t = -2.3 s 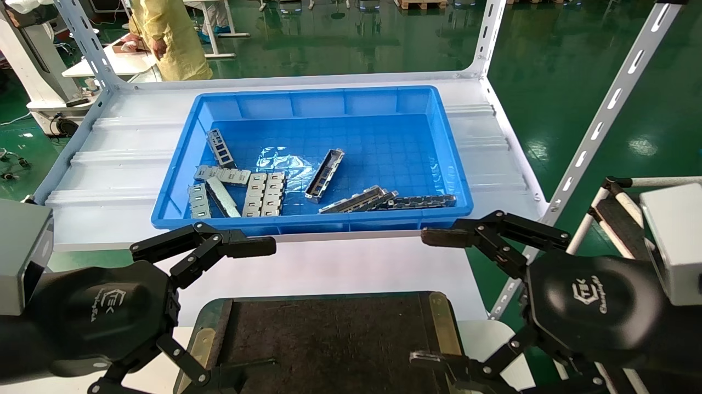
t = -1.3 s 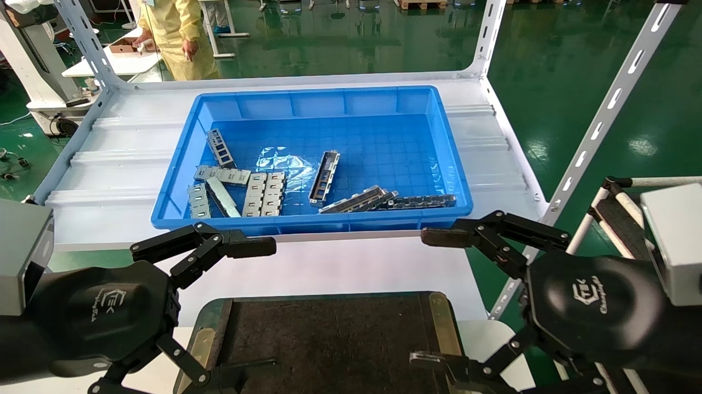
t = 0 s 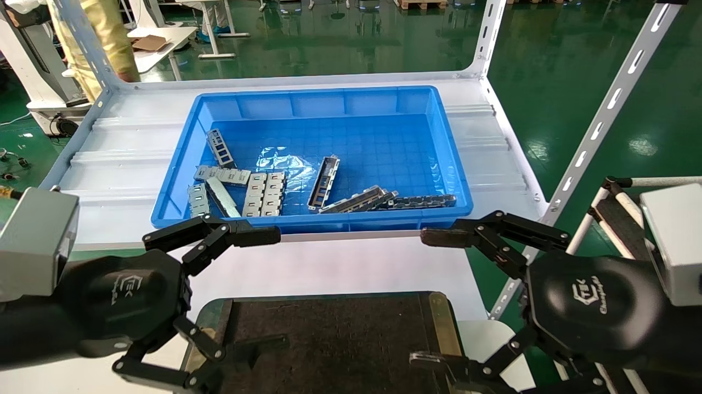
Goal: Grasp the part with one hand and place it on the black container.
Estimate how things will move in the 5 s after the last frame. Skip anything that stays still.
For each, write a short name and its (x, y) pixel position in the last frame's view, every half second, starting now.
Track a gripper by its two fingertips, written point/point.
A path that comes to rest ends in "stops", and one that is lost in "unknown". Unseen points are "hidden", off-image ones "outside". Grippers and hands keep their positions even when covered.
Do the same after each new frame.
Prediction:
silver metal part: (324, 183) (324, 183) (324, 183) (324, 183) (324, 183) (324, 183) (324, 183) (318, 181) (312, 172) (313, 153) (356, 170)
robot's left gripper: (273, 333)/(268, 246) (292, 278)/(279, 215) (313, 227)/(292, 187) (329, 199)/(304, 169) (321, 177)/(293, 153) (320, 176)/(291, 153) (323, 179)/(295, 158) (320, 182)/(300, 168) (314, 176)/(305, 170) (315, 156)/(310, 152) (354, 160)/(349, 155)
robot's right gripper: (420, 359)/(422, 236) (420, 359)/(422, 236) (420, 359)/(422, 236) (420, 359)/(422, 236) (420, 359)/(422, 236) (420, 359)/(422, 236) (416, 354)/(418, 239) (405, 333)/(408, 253) (398, 304)/(399, 276) (397, 293)/(397, 286) (397, 293)/(397, 287)

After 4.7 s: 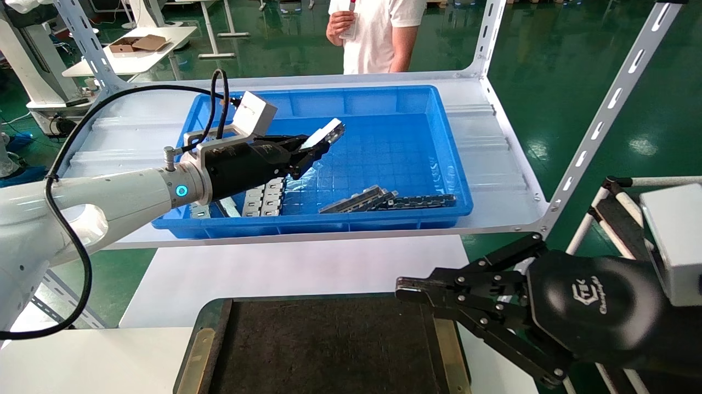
silver metal part: (316, 143) (383, 187) (391, 283) (391, 349) (379, 359) (359, 337) (344, 332) (339, 330) (338, 331) (339, 334) (341, 337)
robot's left gripper: (323, 150)/(317, 146) (376, 185)/(372, 178) (398, 276)/(395, 267) (398, 369)/(394, 361) (389, 352)/(383, 349) (368, 333)/(363, 333) (350, 328)/(345, 329) (342, 327)/(337, 329) (339, 329)/(335, 331) stops

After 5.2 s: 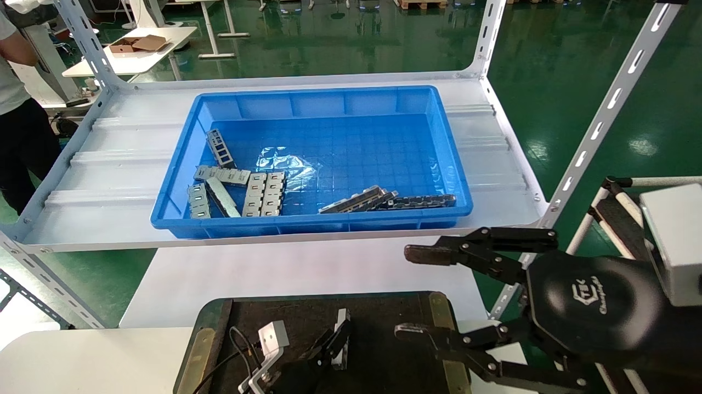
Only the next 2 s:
robot's left gripper: (340, 328)/(331, 332) (352, 311)/(332, 316) (367, 322)/(339, 315) (366, 381)/(345, 348) outside/(328, 379)
robot's right gripper: (400, 316)/(402, 266) (411, 345)/(413, 245) (419, 358)/(421, 237) stops

